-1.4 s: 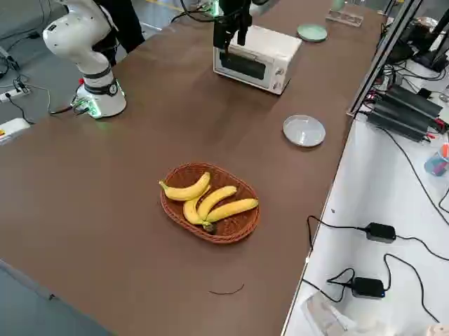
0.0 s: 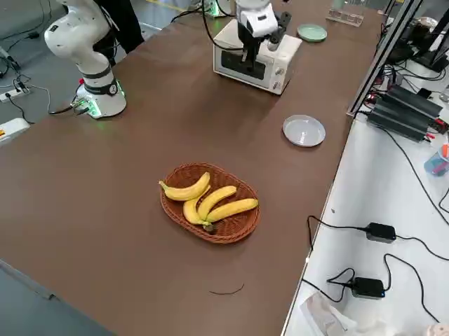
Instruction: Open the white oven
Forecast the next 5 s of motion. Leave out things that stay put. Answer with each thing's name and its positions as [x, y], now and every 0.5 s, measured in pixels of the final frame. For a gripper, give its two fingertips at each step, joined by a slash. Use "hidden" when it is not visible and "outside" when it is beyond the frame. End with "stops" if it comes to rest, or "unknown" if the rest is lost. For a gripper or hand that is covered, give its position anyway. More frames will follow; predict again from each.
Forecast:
white oven door: [243, 66] [243, 66] [243, 66] [243, 66] [243, 66] [243, 66] [242, 68] [240, 70] [237, 78] [234, 88] [233, 90]
left gripper: [248, 69]/[252, 69] [246, 65]/[250, 65] [244, 60]/[249, 60] [243, 59]/[247, 59] [242, 58]/[246, 59] [242, 57]/[246, 58] [239, 62]/[243, 63] [236, 70]/[240, 71] [230, 94]/[234, 94] [223, 121]/[228, 121] [223, 100]/[228, 100]

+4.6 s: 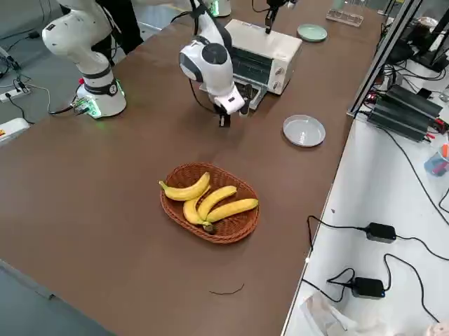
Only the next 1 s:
left gripper: [222, 127]/[227, 127] [223, 93]/[228, 93] [225, 59]/[229, 59]

